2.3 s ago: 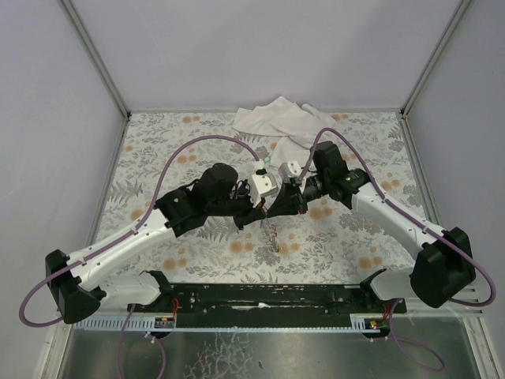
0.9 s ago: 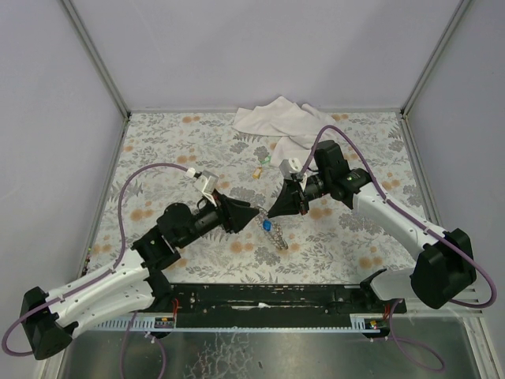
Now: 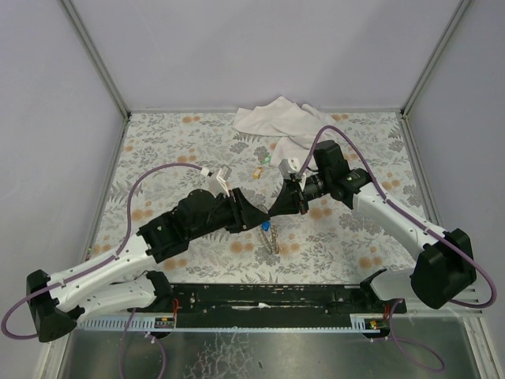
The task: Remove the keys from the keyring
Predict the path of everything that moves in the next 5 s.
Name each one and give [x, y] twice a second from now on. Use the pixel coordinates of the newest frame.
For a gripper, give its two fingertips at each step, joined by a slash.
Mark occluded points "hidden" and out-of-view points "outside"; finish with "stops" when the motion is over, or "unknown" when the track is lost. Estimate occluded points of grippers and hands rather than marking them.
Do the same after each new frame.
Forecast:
robot's left gripper: [263, 218]/[269, 217] [264, 217]/[269, 216] [265, 218]/[265, 218] [263, 217]/[264, 217] [258, 219]/[261, 218] [248, 217]/[253, 220] [259, 214]/[264, 222] [262, 211]/[266, 218] [266, 215]/[268, 219] stops

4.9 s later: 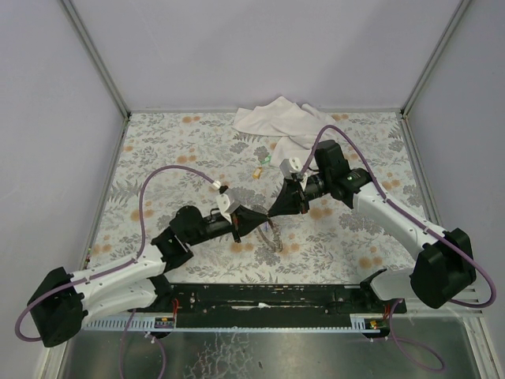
key with blue tag: [266, 226] [260, 221] [256, 227] [259, 224] [260, 224] [260, 224] [259, 223] [259, 217] stops
robot's left gripper: [268, 216]/[268, 217] [264, 213]/[264, 214] [259, 218]/[260, 219] [261, 216]/[262, 216] [261, 215]/[262, 215] [261, 214]/[261, 215] [253, 208]/[260, 218] [250, 204]/[257, 212] [251, 202]/[256, 207] [260, 208]/[263, 210] [261, 209]/[262, 210]
robot's right gripper: [268, 215]/[268, 214] [275, 214]/[270, 198] [273, 217]/[268, 203] [266, 216]/[263, 209] [263, 213]/[263, 212] [263, 213]/[263, 213] [263, 213]/[263, 213] [264, 206]/[264, 206] stops

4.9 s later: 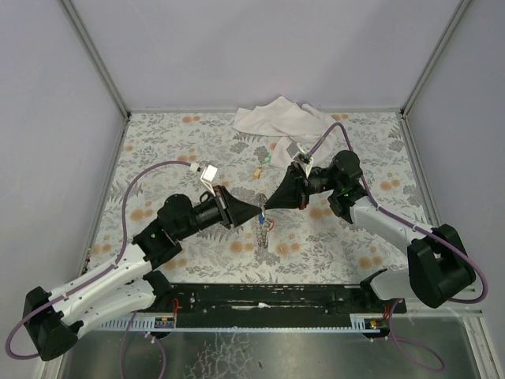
robot's right gripper: [265, 205]/[265, 205] [265, 205]/[265, 205] [266, 207]/[266, 207] [266, 207]/[266, 207] [266, 206]/[266, 206] [266, 206]/[266, 206] [266, 206]/[266, 206] [266, 206]/[266, 206] [266, 206]/[266, 206] [267, 204]/[264, 195] [271, 212]/[267, 199]

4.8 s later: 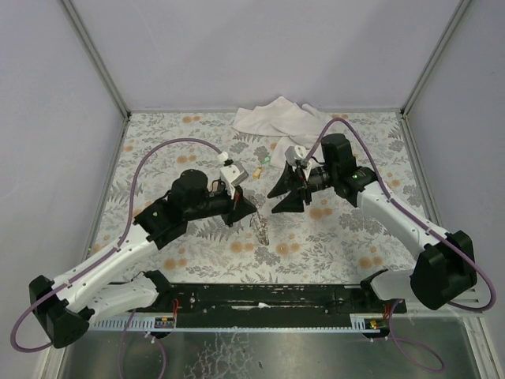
large metal keyring: [259, 222] [262, 224] [262, 225] [263, 226] [263, 228] [264, 228] [263, 228] [265, 226] [267, 225] stops
key with blue tag: [253, 217] [257, 218] [260, 220] [260, 222] [260, 222] [260, 222] [261, 223] stops
key with red tag: [263, 223] [267, 224] hidden hidden [267, 229] [269, 229] [269, 230] [271, 229] [273, 227] stops
robot's left gripper: [257, 209]/[257, 209] [259, 209]/[260, 210] [261, 209]/[262, 210] [262, 210]/[262, 211] [262, 210]/[262, 211] [261, 208]/[263, 211] [244, 201]/[252, 208] [246, 202]/[251, 201] [258, 211]/[262, 209] [264, 212]/[264, 212] [264, 213]/[264, 212]
robot's right gripper: [272, 210]/[268, 197] [268, 216]/[264, 206] [266, 215]/[262, 206] [264, 213]/[262, 209] [263, 213]/[263, 211] [263, 212]/[263, 212] [265, 207]/[265, 207] stops

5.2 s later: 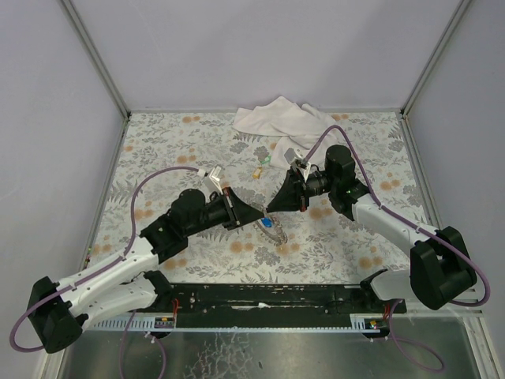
large metal keyring: [268, 223] [268, 224] [267, 223] [268, 222] [268, 222] [268, 223] [268, 223] [266, 223] [263, 225] [261, 226] [259, 228]
key with red tag: [275, 226] [275, 227] [273, 227] [275, 227] [275, 227] [275, 227] [274, 226] [272, 226] [270, 227] [268, 228] [265, 231]
robot's left gripper: [263, 215]/[264, 214] [262, 216]/[264, 216] [253, 217]/[258, 219] [259, 211]/[262, 218] stops

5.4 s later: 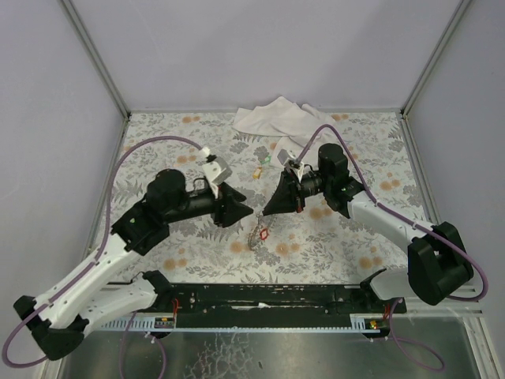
large metal keyring: [258, 230] [260, 232] [262, 234] [263, 235] [263, 235] [263, 235] [262, 233] [263, 232] [264, 230] [271, 219] [280, 207]
key with blue tag: [260, 222] [260, 224] [261, 225] [261, 226] [261, 225] [260, 225] [259, 224] [257, 222] [255, 220] [233, 206] [207, 190]
key with red tag: [264, 234] [266, 235] [268, 236] [269, 236] [269, 236] [268, 237] [268, 236] [270, 234] [271, 232] [277, 221] [284, 208]
robot's left gripper: [248, 200]/[254, 210] [248, 217]/[253, 227] [256, 212]/[260, 221] [260, 216]/[262, 224] [261, 220]/[263, 225] [262, 222]/[262, 223] [262, 222]/[262, 223] [265, 227]/[265, 227] [259, 221]/[260, 221] [234, 199]/[235, 199] [195, 186]/[196, 185]
robot's right gripper: [263, 212]/[263, 212] [265, 217]/[265, 217] [265, 218]/[265, 218] [265, 217]/[265, 217] [265, 217]/[265, 217] [265, 217]/[265, 217] [265, 218]/[265, 218] [266, 218]/[266, 218] [266, 215]/[266, 215] [275, 197]/[275, 197] [285, 188]/[285, 188]

